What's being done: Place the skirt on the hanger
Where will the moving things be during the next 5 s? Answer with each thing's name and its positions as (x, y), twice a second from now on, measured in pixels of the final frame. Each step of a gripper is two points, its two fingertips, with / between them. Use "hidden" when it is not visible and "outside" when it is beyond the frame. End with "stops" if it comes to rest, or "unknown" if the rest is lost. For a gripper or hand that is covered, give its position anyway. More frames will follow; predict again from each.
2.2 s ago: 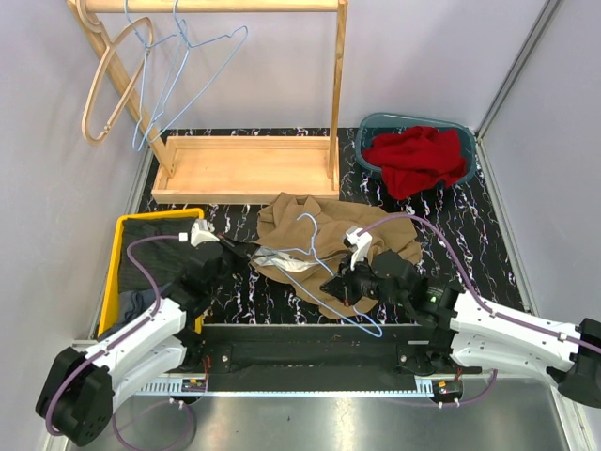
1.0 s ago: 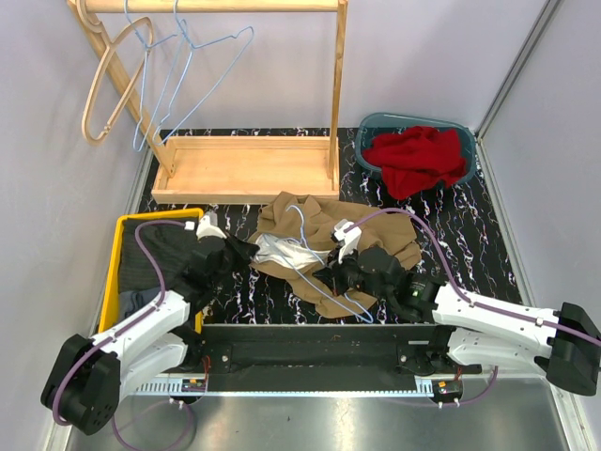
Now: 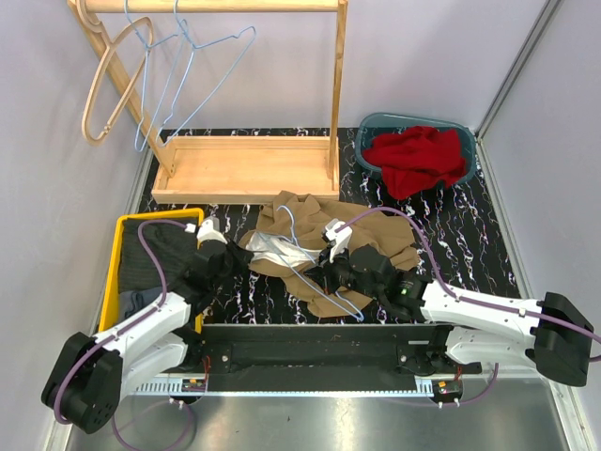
brown skirt with white lining: (329, 250) (327, 249) (324, 250) (323, 251) (323, 251) (321, 251) (319, 251) (316, 251) (309, 254) (298, 256) (287, 259)
light blue wire hanger: (304, 265) (303, 265) (302, 267) (302, 269) (300, 271) (295, 273) (290, 276) (285, 278) (280, 277) (278, 273) (266, 274)
robot's left gripper: (250, 254)/(252, 253) (242, 247)/(242, 247) (241, 241)/(241, 241) (236, 239)/(236, 239) (236, 239)/(236, 239) (238, 239)/(238, 239) (242, 239)/(242, 239) (243, 233)/(244, 233) (237, 223)/(254, 222) (228, 228)/(251, 227) (217, 238)/(242, 238)
robot's right gripper: (306, 271)/(306, 271) (305, 270)/(305, 270) (307, 276)/(307, 276) (303, 282)/(303, 282) (300, 283)/(300, 283) (294, 287)/(294, 287) (287, 287)/(287, 287) (280, 286)/(280, 286) (277, 281)/(277, 281) (281, 274)/(281, 274) (274, 277)/(274, 277)

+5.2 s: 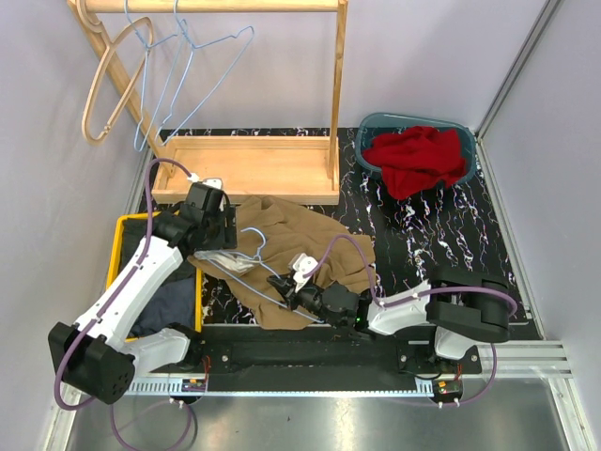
brown skirt with white lining: (283, 260) (273, 262) (268, 262) stops
light blue wire hanger: (261, 274) (253, 273) (250, 275) (248, 276) (247, 276) (247, 275) (245, 270) (244, 266) (244, 267) (248, 262) (250, 259)
robot's left gripper: (208, 242)/(232, 242) (190, 243)/(213, 240) (193, 253)/(208, 250) (188, 259)/(207, 253) (182, 265)/(202, 261) (179, 264)/(196, 260) (165, 258)/(182, 251) (168, 257)/(173, 254) (165, 250)/(173, 244) (175, 255)/(179, 251) (171, 249)/(176, 244)
robot's right gripper: (270, 277)/(270, 277) (259, 275)/(259, 275) (263, 280)/(263, 280) (263, 280)/(263, 280) (264, 279)/(264, 279) (260, 281)/(260, 281) (258, 274)/(258, 274) (254, 270)/(254, 270) (256, 273)/(256, 273) (261, 267)/(261, 267) (264, 266)/(264, 266)

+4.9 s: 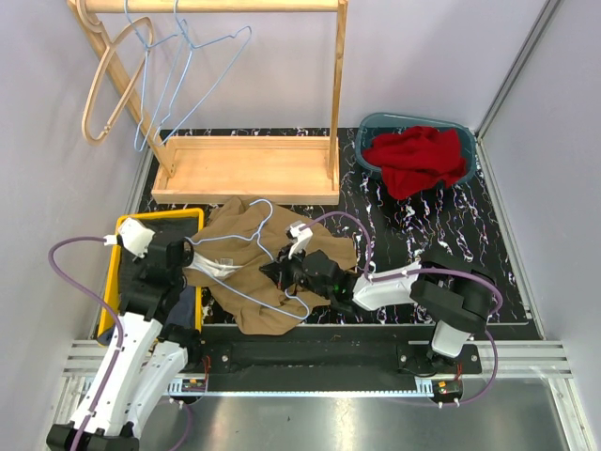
light blue wire hanger: (251, 259) (250, 258) (249, 257) (248, 256) (244, 255) (247, 252) (249, 254) (247, 264) (245, 264) (237, 260) (226, 249)
robot's left gripper: (170, 250)/(174, 246) (172, 245)/(176, 240) (180, 244)/(180, 244) (184, 245)/(184, 245) (183, 252)/(190, 246) (162, 240)/(186, 222) (216, 212)/(241, 218) (243, 227)/(257, 242) (253, 235)/(254, 236) (249, 228)/(249, 229) (225, 211)/(225, 211)
robot's right gripper: (263, 267)/(263, 267) (264, 267)/(264, 267) (263, 268)/(263, 268) (258, 265)/(258, 265) (248, 265)/(248, 265) (256, 263)/(256, 263) (254, 269)/(254, 269) (253, 275)/(253, 275) (255, 272)/(255, 272) (263, 260)/(275, 249) (289, 261)/(305, 252)

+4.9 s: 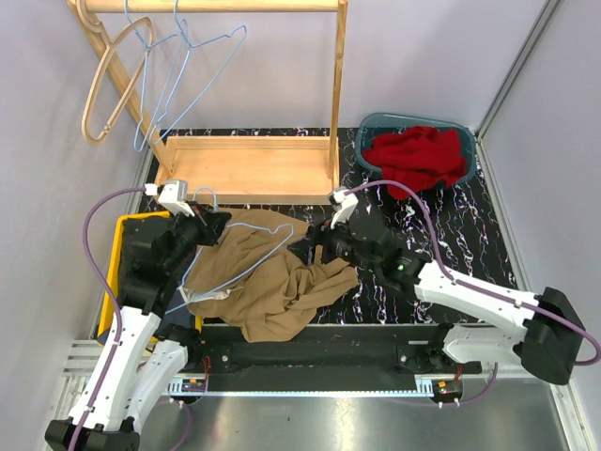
brown skirt with white lining: (268, 272) (269, 269) (278, 254) (293, 244) (294, 244) (295, 244) stops
light blue wire hanger: (227, 250) (225, 246) (234, 238) (247, 235) (247, 236) (248, 238) (249, 240) (251, 242) stops
robot's left gripper: (228, 213)/(228, 213) (225, 207)/(225, 207) (232, 199)/(233, 199) (248, 195)/(248, 195) (244, 195)/(244, 195) (240, 196)/(240, 196) (239, 199)/(239, 199) (245, 201)/(246, 201) stops
robot's right gripper: (289, 247)/(309, 237) (291, 295)/(297, 293) (329, 259)/(331, 259) (338, 226)/(352, 227) (291, 240)/(311, 235) (289, 237)/(304, 233) (325, 253)/(325, 253) (320, 248)/(335, 245) (304, 239)/(313, 234) (298, 246)/(304, 241) (298, 241)/(305, 236)

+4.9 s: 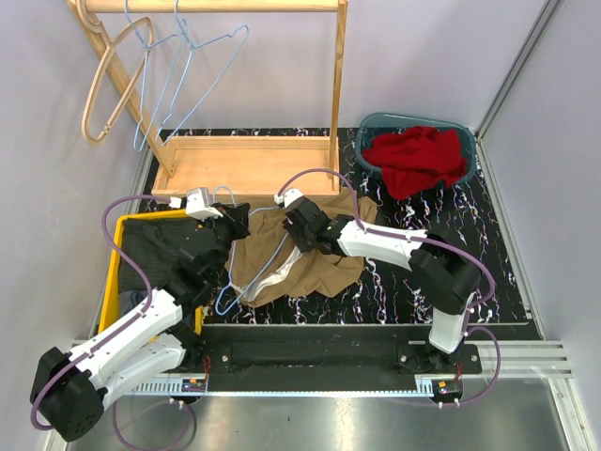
light blue wire hanger: (253, 246) (253, 247) (251, 247) (249, 247) (248, 250) (253, 257) (258, 262) stops
robot's left gripper: (246, 204)/(246, 204) (245, 205)/(245, 205) (243, 205)/(244, 205) (243, 206)/(243, 205) (242, 206)/(242, 206) (254, 219)/(255, 219) (260, 224)/(260, 224) (265, 222)/(265, 222) (269, 219)/(270, 219) (268, 221)/(269, 221) (263, 223)/(263, 223)
robot's right gripper: (299, 242)/(306, 238) (295, 238)/(304, 232) (299, 240)/(304, 237) (307, 233)/(307, 233) (316, 217)/(316, 217) (323, 216)/(323, 216) (323, 218)/(323, 218) (318, 224)/(318, 224) (315, 227)/(315, 227) (317, 219)/(317, 219) (325, 210)/(325, 210)

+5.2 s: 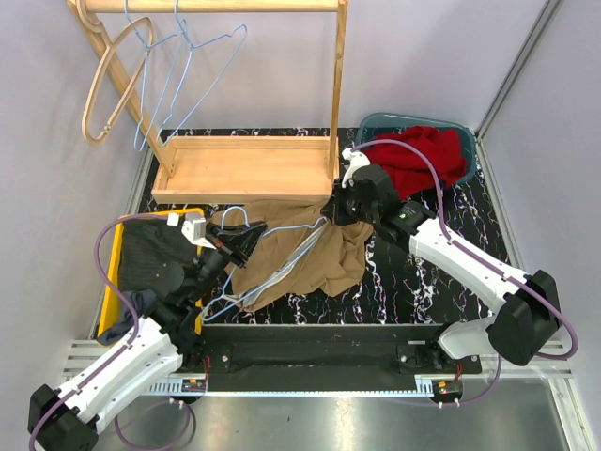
light blue wire hanger: (259, 262) (263, 259) (269, 256) (276, 255) (282, 255) stops
robot's left gripper: (264, 223)/(264, 223) (268, 220)/(268, 221) (275, 215)/(275, 215) (283, 219)/(283, 220) (287, 218)/(287, 218) stops
robot's right gripper: (323, 211)/(323, 211) (317, 217)/(317, 217) (316, 222)/(323, 220) (329, 228)/(340, 225) (339, 235)/(350, 230) (348, 230)/(363, 225) (354, 216)/(364, 215) (353, 222)/(359, 222) (347, 227)/(354, 227) (337, 227)/(357, 228) (331, 232)/(350, 232)

